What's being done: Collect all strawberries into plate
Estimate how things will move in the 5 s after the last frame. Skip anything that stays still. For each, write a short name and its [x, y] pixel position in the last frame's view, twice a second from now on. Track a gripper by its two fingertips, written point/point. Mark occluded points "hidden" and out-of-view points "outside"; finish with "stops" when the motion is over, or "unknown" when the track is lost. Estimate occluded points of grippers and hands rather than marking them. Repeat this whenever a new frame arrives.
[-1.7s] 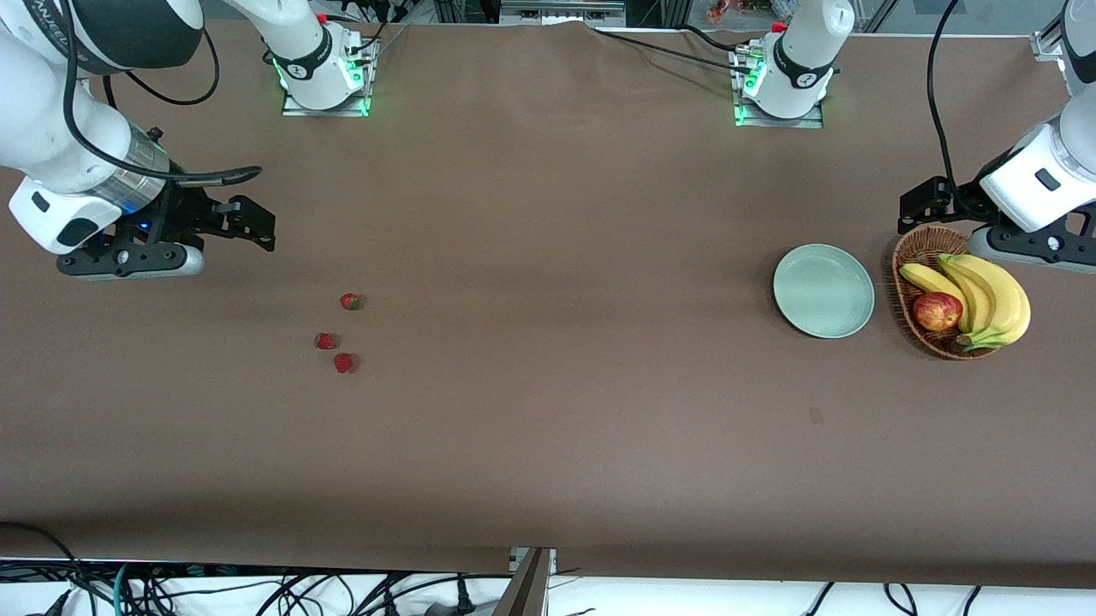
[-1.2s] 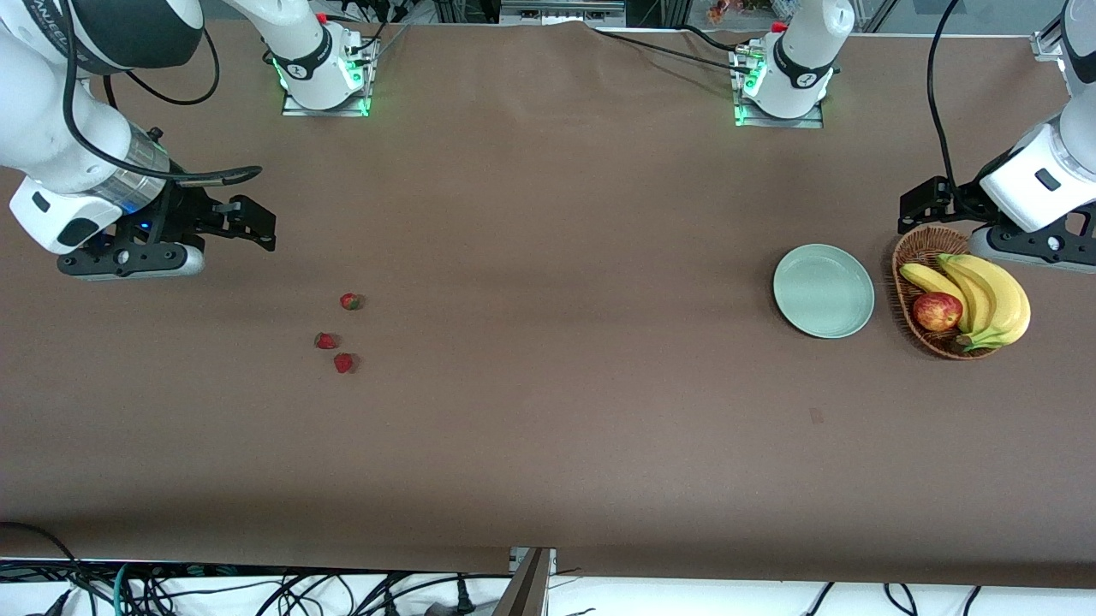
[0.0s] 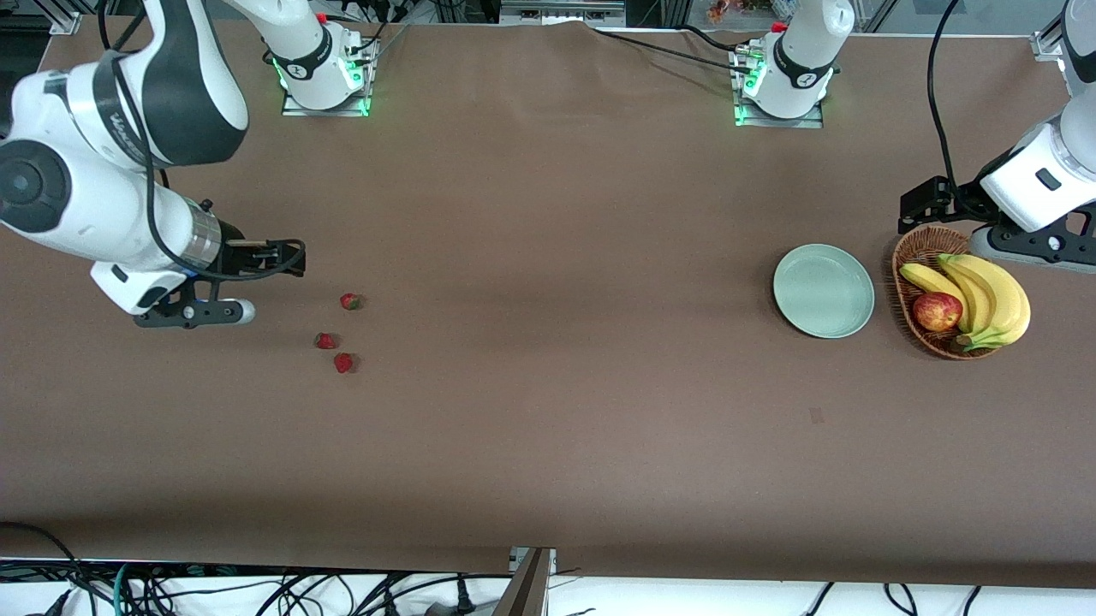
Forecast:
red strawberry: [349, 301] [349, 301] [349, 301] [349, 301] [349, 301] hidden hidden hidden hidden hidden [596, 284]
robot's left gripper: [902, 227]/[971, 238] [902, 227]/[971, 238] [903, 227]/[971, 238] [903, 227]/[971, 238] [903, 228]/[972, 238] [904, 228]/[972, 238] [902, 228]/[971, 238] [901, 229]/[970, 238] [900, 229]/[968, 238] [883, 229]/[951, 237] [833, 229]/[900, 234]
robot's right gripper: [240, 274]/[298, 271] [274, 269]/[326, 267] [306, 277]/[350, 276] [319, 290]/[359, 289] [331, 299]/[365, 298] [342, 302]/[360, 301] [363, 308]/[379, 309] [493, 294]/[508, 298] [593, 279]/[607, 283] [574, 287]/[602, 297] [466, 309]/[512, 321]

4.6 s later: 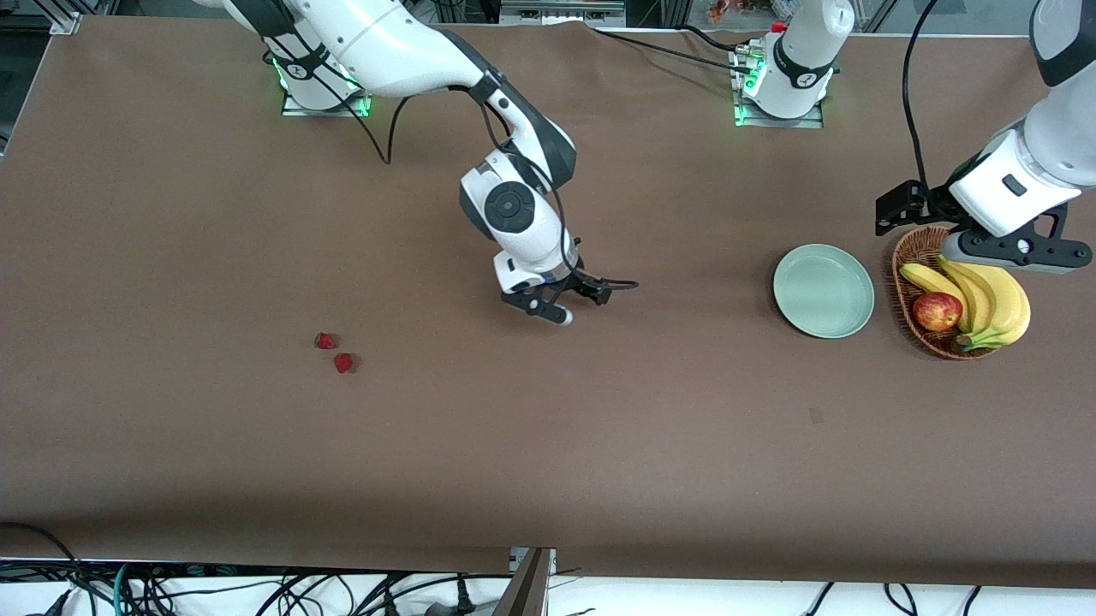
red strawberry: [342, 363] [342, 363] hidden [342, 363] [342, 363] [342, 363] [368, 354] [426, 334] [483, 314] [527, 303] [557, 298]
robot's left gripper: [879, 229]/[948, 237] [813, 229]/[879, 233] [646, 231]/[706, 228] [583, 282]/[632, 276] [584, 292]/[628, 283] [577, 290]/[616, 281] [588, 286]/[603, 282] [612, 287]/[627, 282] [774, 302]/[790, 297] [845, 300]/[861, 298] [830, 297]/[848, 296]
robot's right gripper: [565, 289]/[598, 301] [444, 315]/[492, 324] [340, 345]/[389, 342] [314, 360]/[358, 356] [326, 360]/[360, 356] [334, 359]/[353, 357] [343, 359]/[360, 357] [367, 353]/[384, 353] [446, 325]/[462, 328] [559, 275]/[575, 281] [584, 267]/[610, 278]

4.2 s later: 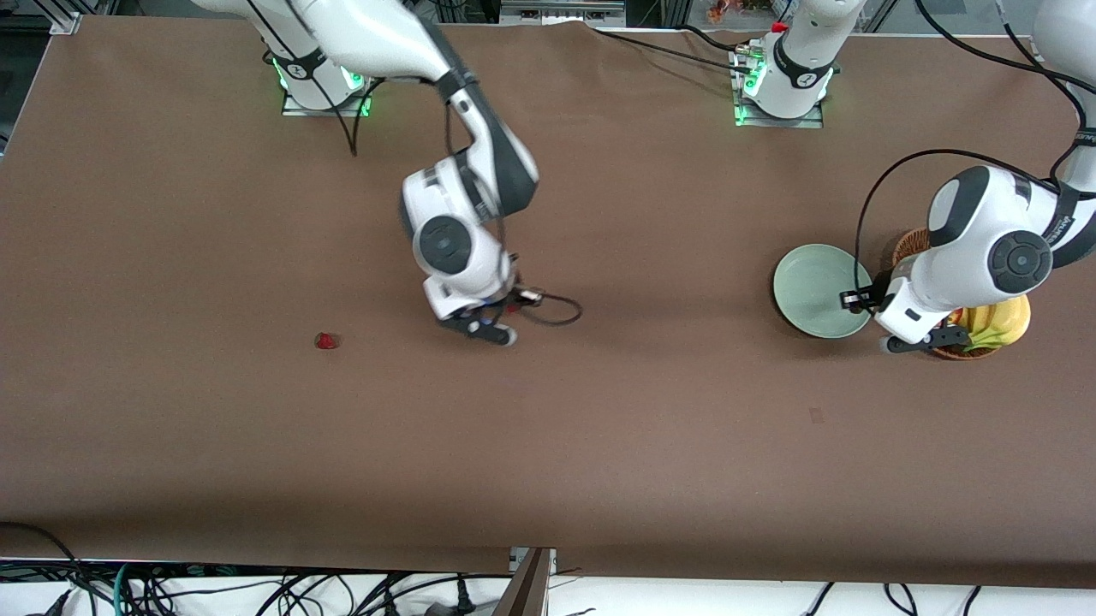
red strawberry: [512, 305] [542, 300] [571, 296] [599, 293] [599, 293] hidden hidden hidden hidden hidden hidden
robot's left gripper: [841, 302]/[857, 299] [833, 297]/[848, 296] [825, 297]/[858, 296] [793, 299]/[841, 296] [650, 278]/[697, 267] [584, 283]/[626, 270] [584, 299]/[625, 286] [581, 292]/[608, 283] [592, 296]/[604, 292] [608, 313]/[619, 308] [697, 316]/[709, 310]
robot's right gripper: [505, 297]/[521, 302] [587, 267]/[604, 273] [575, 267]/[609, 282] [468, 292]/[511, 301] [347, 333]/[391, 328] [299, 347]/[341, 338] [303, 349]/[339, 340] [313, 347]/[330, 343] [341, 340]/[357, 337] [429, 321]/[444, 321] [522, 299]/[538, 303]

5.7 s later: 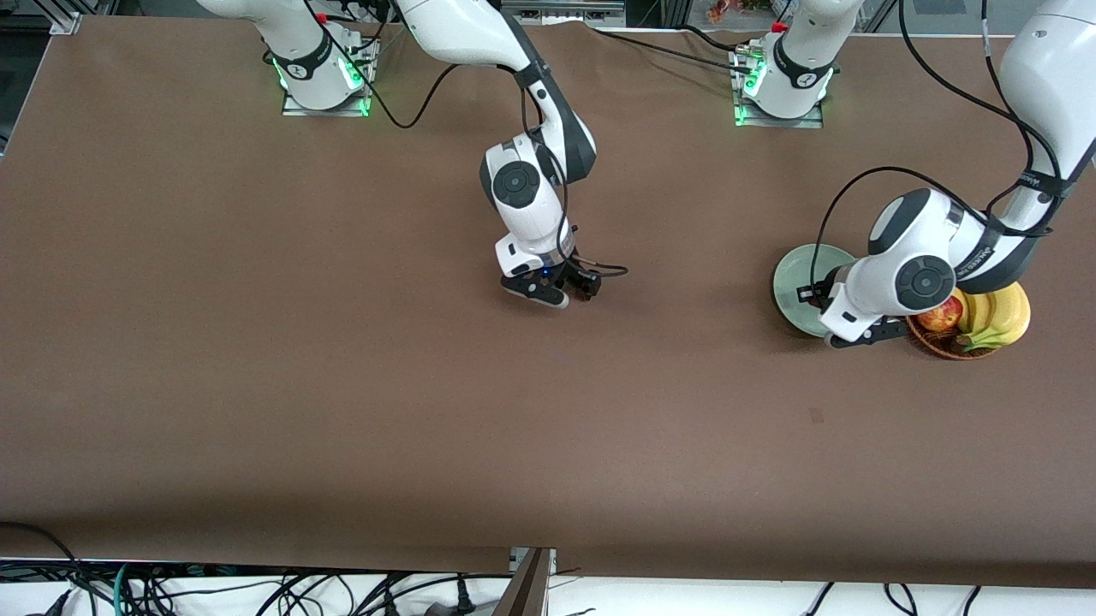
red strawberry: hidden [582, 291] hidden hidden hidden hidden hidden hidden hidden hidden [822, 323]
robot's left gripper: [810, 290]/[824, 287] [796, 290]/[838, 285] [687, 291]/[736, 281] [579, 280]/[623, 270] [567, 289]/[609, 281] [566, 286]/[604, 280] [580, 291]/[598, 288] [587, 297]/[601, 294] [696, 299]/[712, 294] [828, 298]/[844, 295] [820, 299]/[849, 295]
robot's right gripper: [561, 287]/[588, 296] [518, 288]/[554, 302] [453, 267]/[498, 279] [371, 259]/[422, 266] [298, 242]/[352, 245] [216, 201]/[276, 196] [155, 188]/[220, 180] [149, 194]/[216, 187] [146, 197]/[214, 190] [141, 206]/[210, 200] [142, 207]/[210, 200]

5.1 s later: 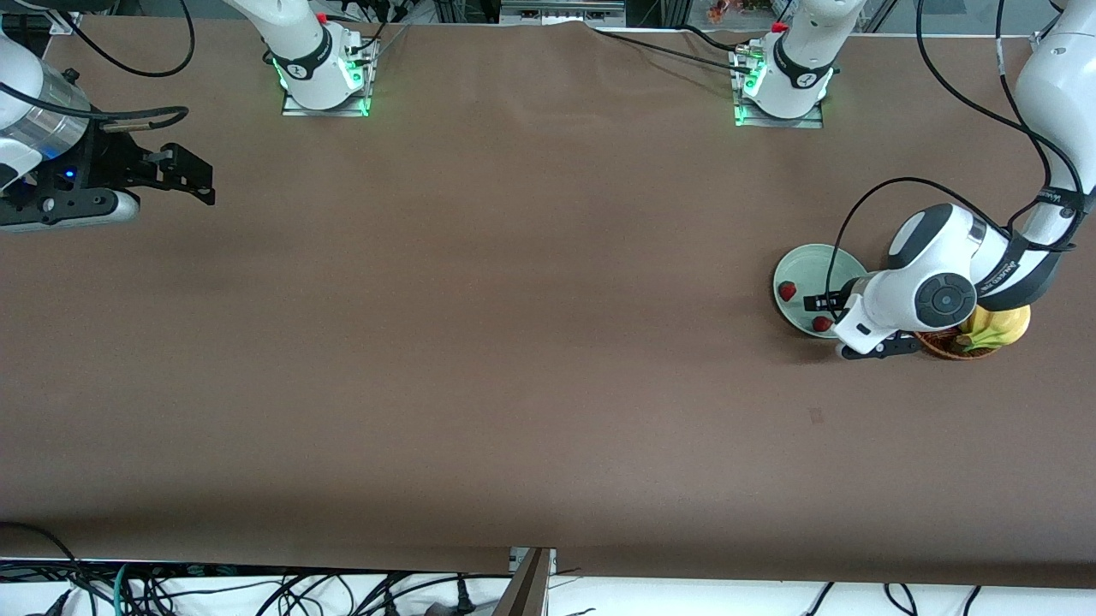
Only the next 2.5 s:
robot's left gripper: [814, 300]/[853, 295] [853, 307]/[907, 303] [911, 289]/[970, 290] [926, 260]/[993, 269] [920, 235]/[990, 244] [894, 233]/[962, 239]

